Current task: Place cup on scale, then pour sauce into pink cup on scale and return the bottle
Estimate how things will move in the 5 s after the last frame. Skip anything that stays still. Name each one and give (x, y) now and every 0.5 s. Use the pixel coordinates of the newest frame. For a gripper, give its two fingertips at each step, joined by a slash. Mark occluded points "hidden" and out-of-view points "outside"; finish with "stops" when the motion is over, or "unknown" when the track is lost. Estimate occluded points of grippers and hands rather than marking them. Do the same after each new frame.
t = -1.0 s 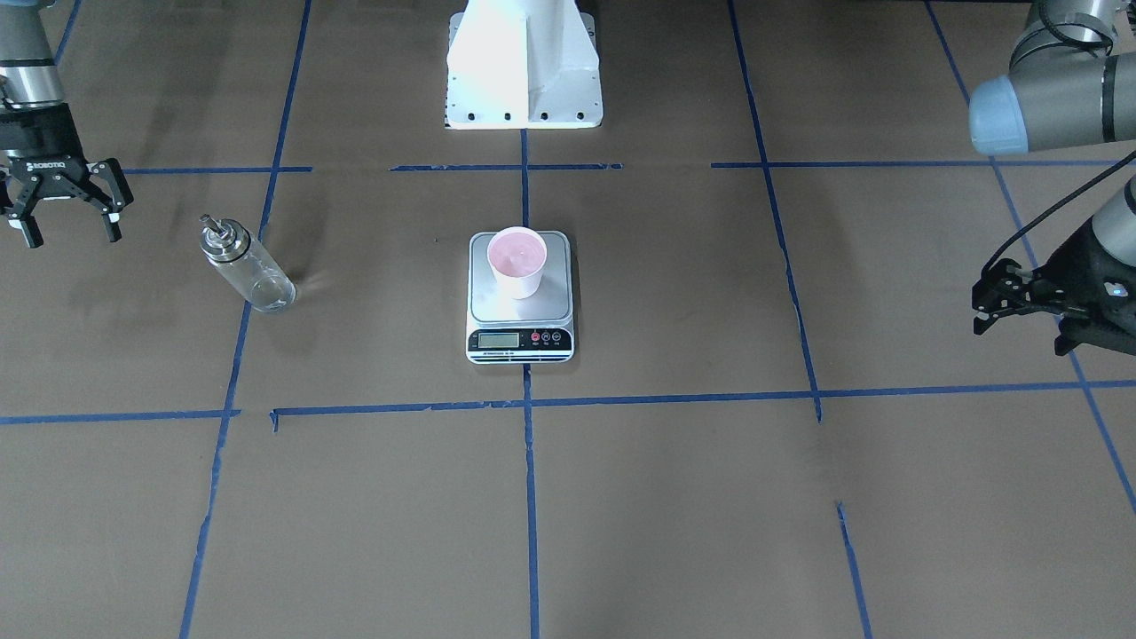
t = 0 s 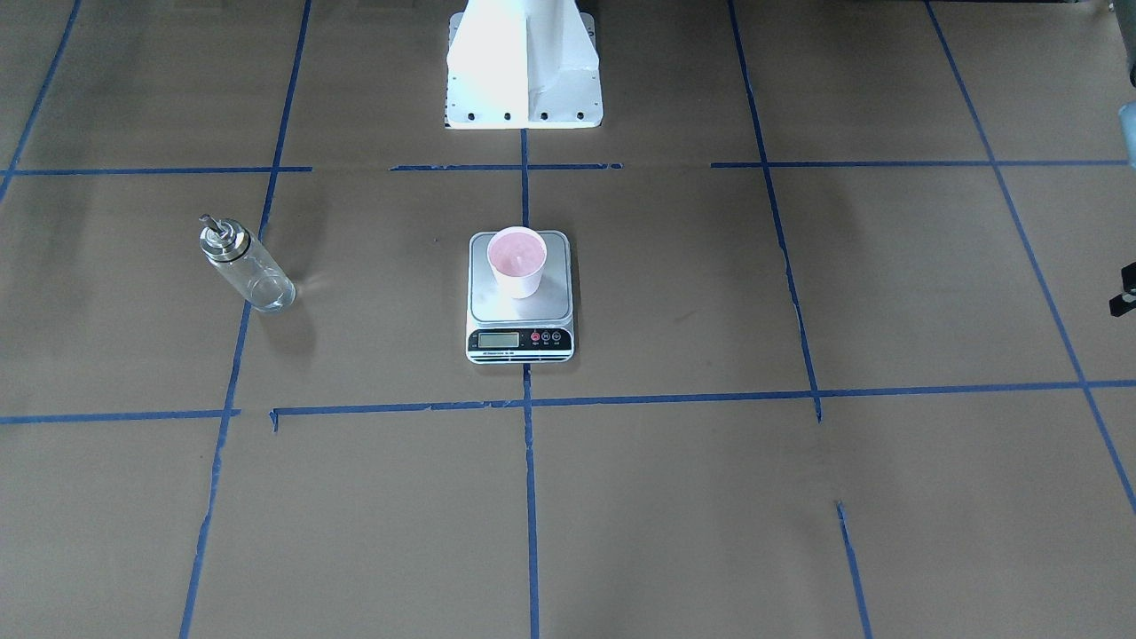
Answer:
robot's left gripper: outside/(1110, 311) outside/(1123, 289) outside outside outside outside outside stops

